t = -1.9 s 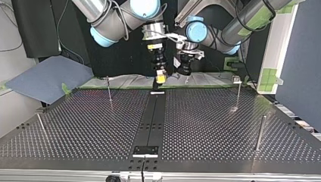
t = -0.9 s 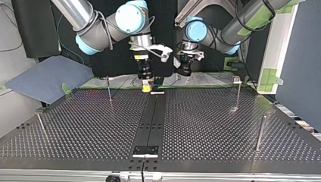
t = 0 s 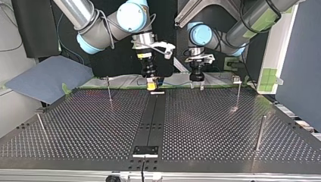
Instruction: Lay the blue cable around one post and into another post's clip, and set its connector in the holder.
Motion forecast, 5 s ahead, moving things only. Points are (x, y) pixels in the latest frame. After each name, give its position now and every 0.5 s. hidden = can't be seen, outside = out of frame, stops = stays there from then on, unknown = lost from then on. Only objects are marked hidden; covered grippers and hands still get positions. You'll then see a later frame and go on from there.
blue cable with connector: (195, 81) (196, 82) (199, 84) (202, 87) (210, 92) (224, 98) (242, 104) (263, 111) (276, 122) (273, 128) (269, 134)
robot's left gripper: (197, 88) (200, 88) (202, 90) (214, 91) (227, 93) (247, 100) (272, 107) (310, 114) outside (317, 139) (299, 139)
robot's right gripper: (152, 84) (152, 83) (151, 82) (144, 84) (147, 90) (157, 97) (162, 108) (168, 110) (174, 116) (175, 123) (168, 124)

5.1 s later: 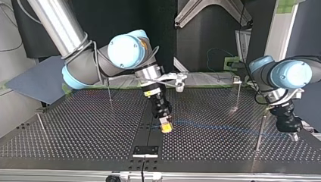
blue cable with connector: (269, 135) (261, 133) (252, 131) (243, 129) (233, 126) (223, 126) (214, 122) (211, 119) (210, 117) (210, 116) (207, 115)
robot's left gripper: (295, 139) (280, 129) (270, 123) (265, 121) (260, 119) (255, 119) (257, 121) stops
robot's right gripper: (167, 123) (162, 119) (157, 111) (147, 105) (129, 104) (110, 101) (92, 93) (77, 81) (65, 72) (61, 60) (53, 61)

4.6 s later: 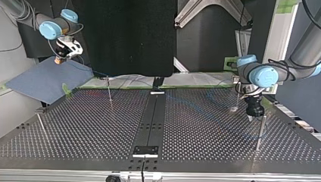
robot's right gripper: (60, 59) (55, 62) (71, 72) (80, 67) (85, 67) (85, 67) (78, 67) (75, 62) (75, 61) (81, 59) (75, 66)

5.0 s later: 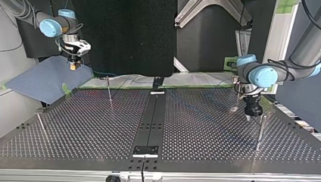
robot's left gripper: (255, 121) (253, 117) (249, 118) (246, 113) (246, 114) (246, 111) (262, 113) (317, 126) outside outside outside
robot's right gripper: (75, 66) (67, 72) (65, 74) (68, 75) (69, 75) stops

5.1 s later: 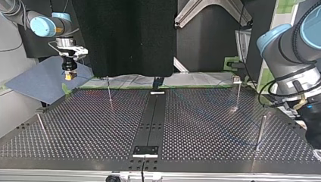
robot's left gripper: outside (319, 145) (308, 135) (298, 126) (290, 118) (285, 109) (281, 100) (277, 90) stops

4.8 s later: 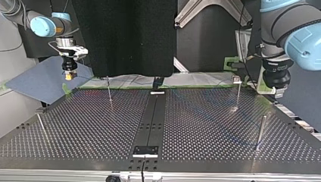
robot's left gripper: (276, 90) (275, 91) (255, 95) (221, 91) (201, 90) (179, 80) (162, 66) (147, 56) (136, 60) (134, 64) (137, 63)
robot's right gripper: (71, 76) (71, 76) (71, 74) (70, 72) (73, 69) (74, 69) stops

